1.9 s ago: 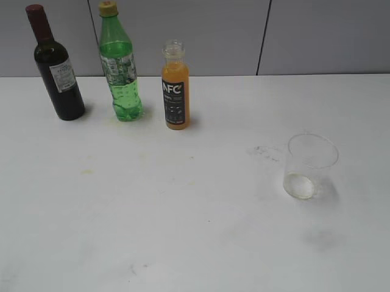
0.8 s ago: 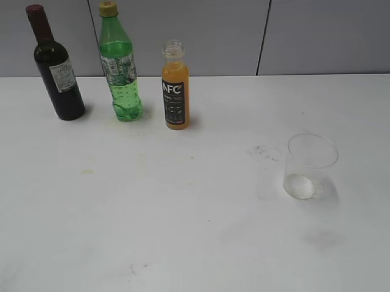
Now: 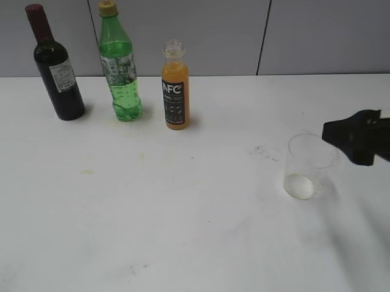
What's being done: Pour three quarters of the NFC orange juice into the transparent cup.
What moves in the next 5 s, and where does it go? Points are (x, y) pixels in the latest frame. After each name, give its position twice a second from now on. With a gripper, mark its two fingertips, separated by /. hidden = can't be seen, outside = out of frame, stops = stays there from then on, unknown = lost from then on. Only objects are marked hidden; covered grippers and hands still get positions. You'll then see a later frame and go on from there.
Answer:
transparent cup: (309, 165) (309, 165) (309, 165) (309, 165) (309, 165) (307, 164) (304, 162) (303, 161) (303, 160) (282, 156) (223, 142)
robot's right gripper: (334, 128)/(376, 129) (338, 164)/(378, 159) (293, 196)/(332, 177) (305, 213)/(345, 202) (296, 196)/(333, 188) (284, 193)/(321, 187) (279, 177)/(315, 174) (275, 176)/(312, 174) (277, 175)/(308, 174) (270, 177)/(299, 173) (200, 160)/(223, 140)

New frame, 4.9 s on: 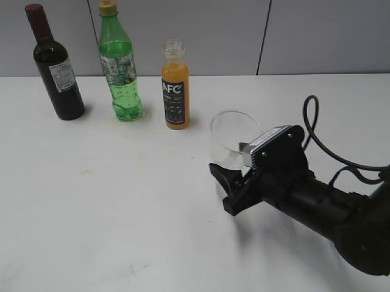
transparent cup: (235, 144) (157, 137) (128, 166) (125, 184) (143, 197) (155, 183) (157, 173) (158, 169) stops
robot's right gripper: (215, 165)/(239, 147) (141, 159)/(157, 133) (116, 187)/(125, 157) (123, 215)/(130, 185) (151, 233)/(151, 200) (158, 216)/(165, 180) (206, 163)/(220, 132) (310, 137)/(345, 125) (352, 96)/(389, 92) outside outside

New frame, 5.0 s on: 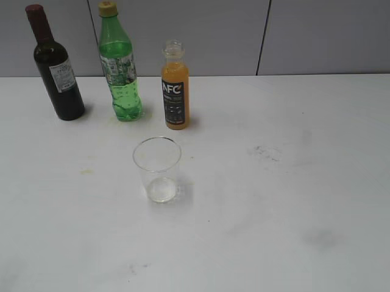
robot's left gripper: outside outside outside outside outside outside outside outside outside outside (18, 41)/(58, 56)

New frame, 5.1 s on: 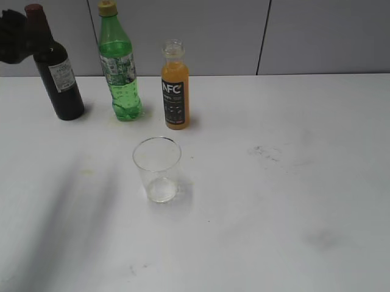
NFC orange juice bottle: (175, 88) (175, 88) (175, 88) (175, 88) (175, 88) (177, 89) (178, 89) (178, 89) (179, 89) (175, 71) (148, 45)
robot's left gripper: (26, 30)/(64, 46) (55, 26)/(80, 33) (106, 46)/(122, 61) (158, 90)/(172, 112) (168, 86)/(185, 105) (182, 92)/(201, 110) (186, 96)/(205, 114) (195, 97)/(213, 115) (198, 103)/(211, 115) (197, 86)/(211, 98) (174, 67)/(191, 79)

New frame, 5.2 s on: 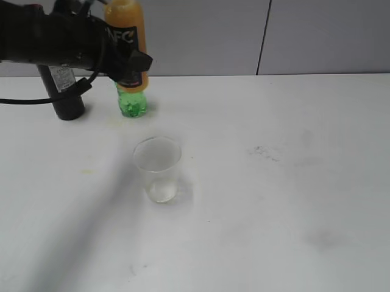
NFC orange juice bottle: (126, 36) (78, 44) (40, 60) (14, 81) (41, 112) (63, 116) (76, 113) (80, 113) (82, 113) (81, 112) (78, 110)
robot's left gripper: (147, 50)/(167, 64) (73, 64)/(99, 82) (20, 76)/(51, 95) (5, 84)/(33, 111) (33, 114)/(54, 140) (54, 123)/(73, 149) (69, 118)/(85, 145) (71, 113)/(82, 143) (77, 113)/(85, 143) (76, 110)/(81, 140) (71, 105)/(76, 136)

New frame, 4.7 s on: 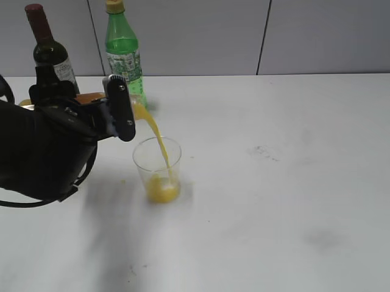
NFC orange juice bottle: (79, 111) (77, 109) (74, 107) (70, 105) (70, 104) (71, 103) (71, 103) (72, 102) (73, 102) (80, 105) (88, 110)
robot's left gripper: (74, 107)/(79, 137) (72, 103)/(76, 133) (71, 102)/(74, 132) (67, 96)/(69, 128) (68, 95)/(70, 126) (68, 94)/(70, 125) (68, 94)/(70, 125) (69, 94)/(70, 125) (70, 92)/(71, 123) (79, 95)/(80, 125) (84, 104)/(88, 135)

